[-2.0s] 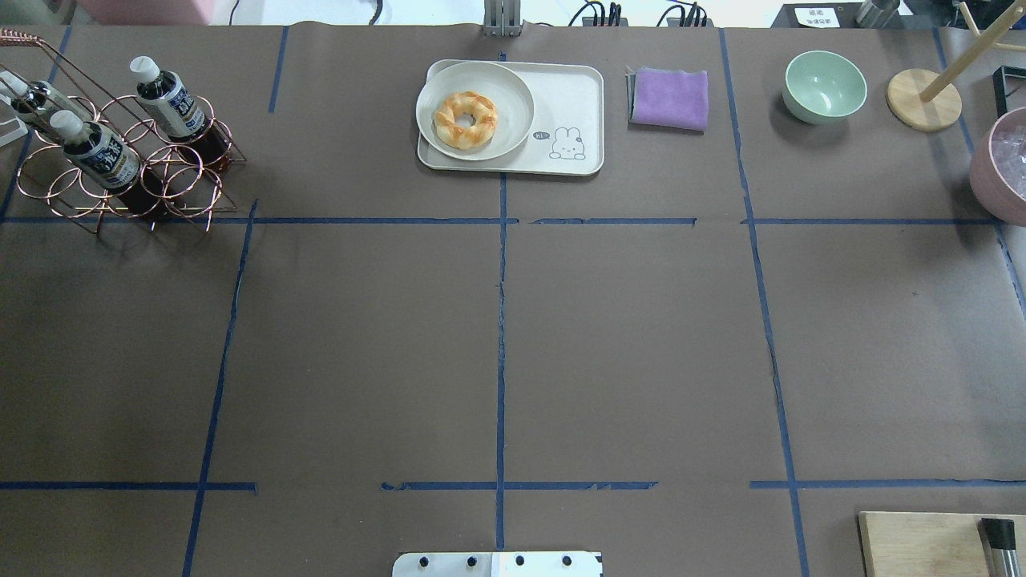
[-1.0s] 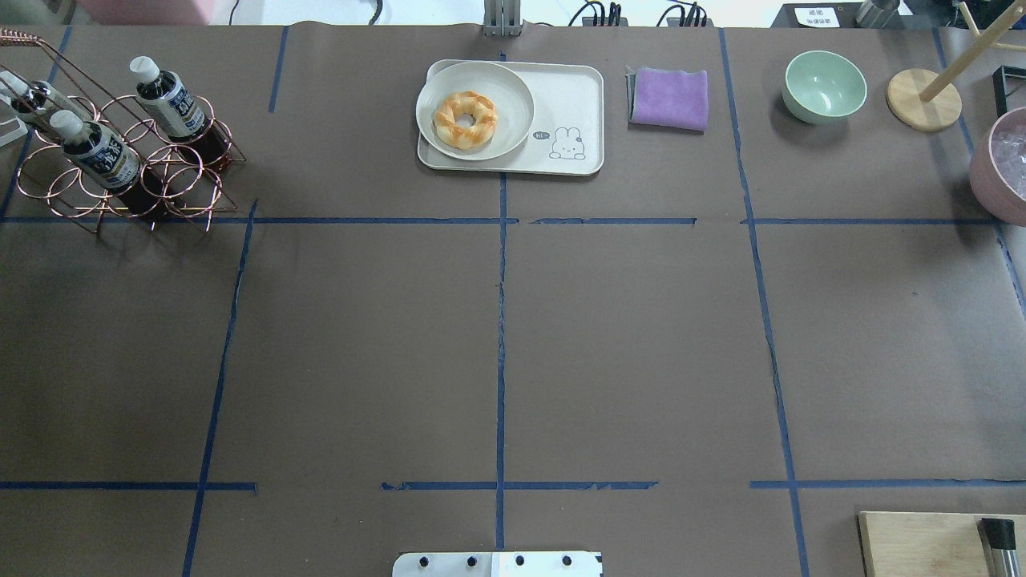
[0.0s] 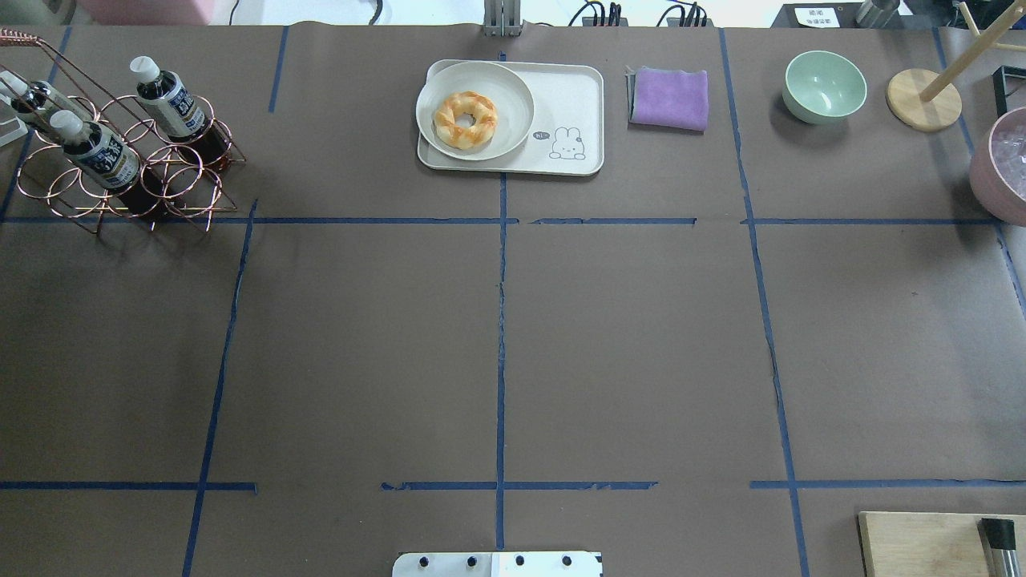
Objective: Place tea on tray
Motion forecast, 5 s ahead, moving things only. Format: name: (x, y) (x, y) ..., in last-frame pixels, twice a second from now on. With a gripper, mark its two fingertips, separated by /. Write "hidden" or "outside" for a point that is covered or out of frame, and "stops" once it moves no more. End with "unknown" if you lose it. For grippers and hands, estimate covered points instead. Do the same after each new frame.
robot's left gripper: outside outside/(53, 127) (17, 120)/(77, 125) (35, 129)/(90, 134) (41, 131)/(93, 137) (46, 132)/(96, 137) stops

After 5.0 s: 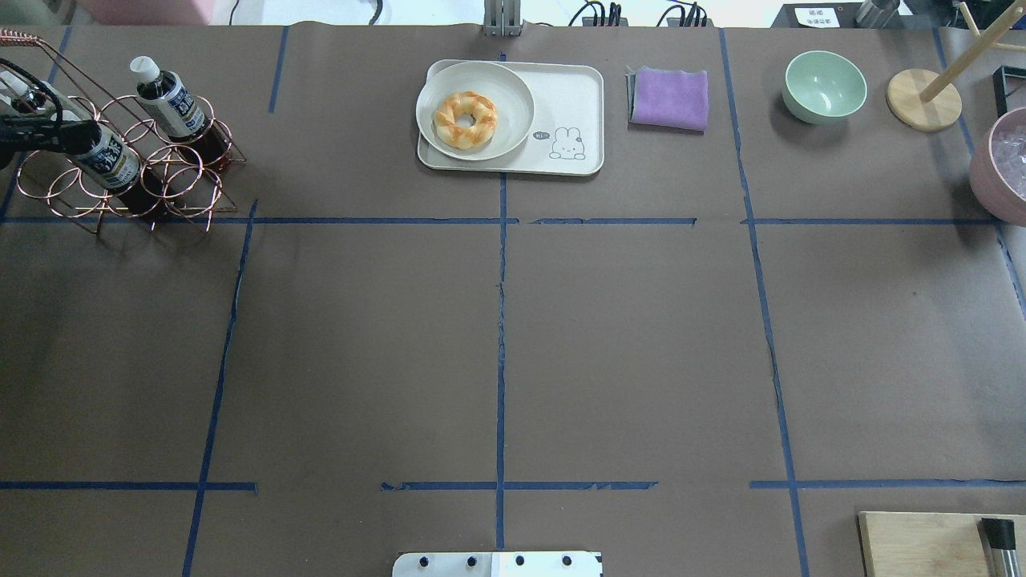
dark tea bottle with white cap: (112, 167) (112, 167) (112, 167) (112, 167) (110, 164) (108, 160) (94, 153) (80, 145) (76, 143) (84, 148) (93, 152)
robot's left gripper: (51, 125)/(96, 130) (52, 123)/(95, 128) (58, 119)/(96, 123) (60, 119)/(94, 123) (60, 116)/(85, 119) (54, 108)/(77, 110) (44, 95)/(67, 97) (25, 87)/(49, 89) outside/(5, 76) outside outside/(11, 76)

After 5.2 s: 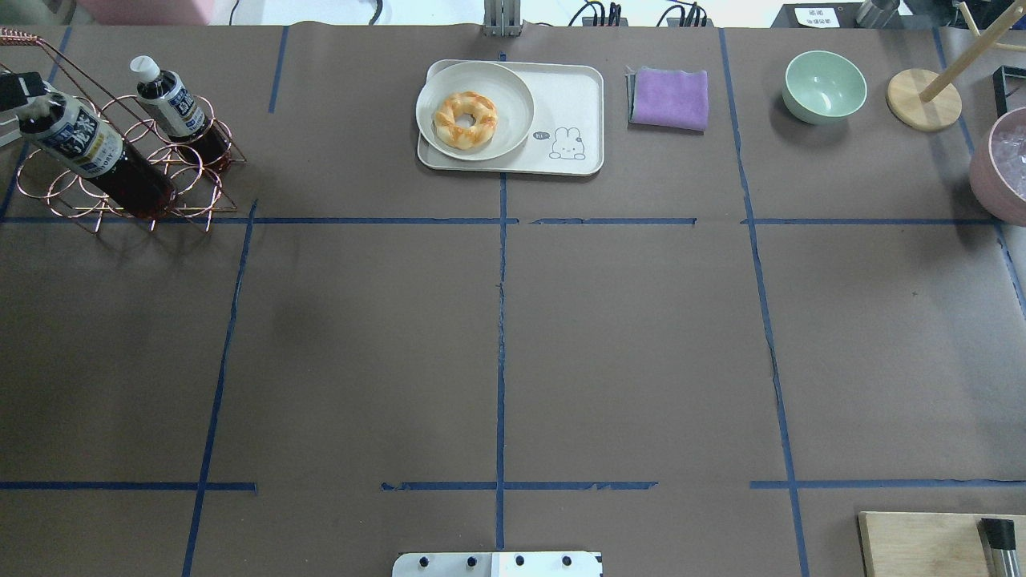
dark tea bottle with white cap: (96, 154) (200, 161) (343, 162) (460, 162) hidden hidden hidden hidden (500, 232) stops
robot's left gripper: (13, 82)/(39, 82) (140, 104)/(167, 103) (318, 125)/(346, 123) (445, 149)/(472, 147) (483, 171)/(509, 171) (489, 178)/(515, 178) (490, 185)/(517, 185) (484, 186)/(524, 186) (452, 188)/(528, 186) (389, 212)/(463, 209) (294, 240)/(366, 243)

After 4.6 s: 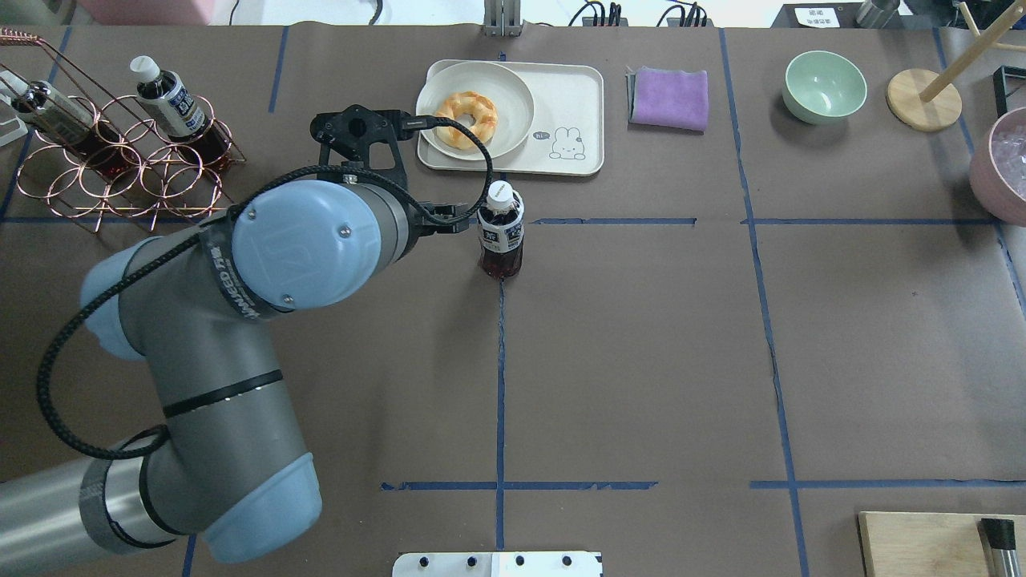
robot's left gripper: (370, 218)/(444, 216) (265, 245)/(337, 250) (124, 223)/(198, 238) outside outside outside outside stops
robot's right gripper: outside outside outside outside outside (835, 173)/(894, 169) (642, 174)/(710, 175) (512, 163)/(583, 164) (485, 181)/(545, 179) (482, 200)/(536, 196) (477, 200)/(521, 196)

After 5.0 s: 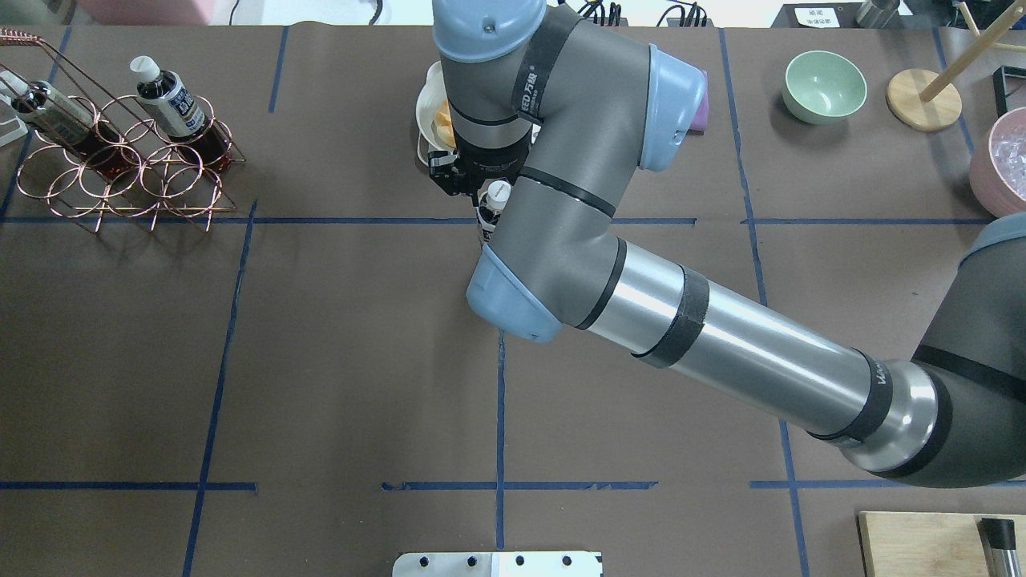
dark tea bottle with white cap: (500, 232) (500, 232) (499, 232) (499, 225) (526, 169) (566, 96) (574, 90) (573, 94) stops
robot's right gripper: (476, 199)/(519, 195) (476, 197)/(513, 194) (480, 197)/(516, 194) (485, 195)/(511, 193) (519, 125)/(544, 124) (558, 44)/(582, 43) (573, 37)/(596, 36) (570, 47)/(593, 47) (545, 31)/(604, 30) outside (846, 45)/(911, 29)

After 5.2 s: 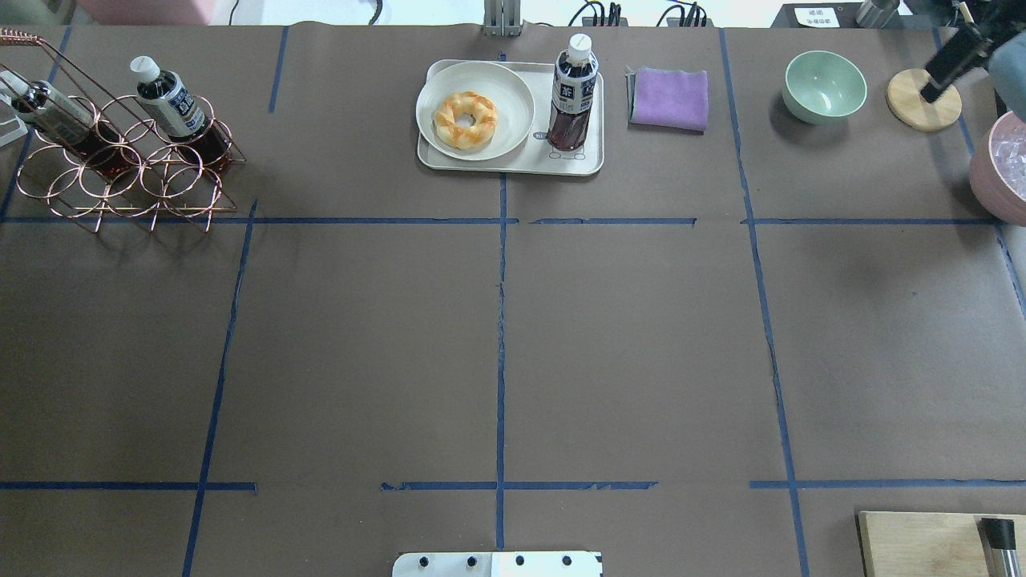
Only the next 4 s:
robot's right gripper: (920, 92)/(979, 70) outside outside outside stops

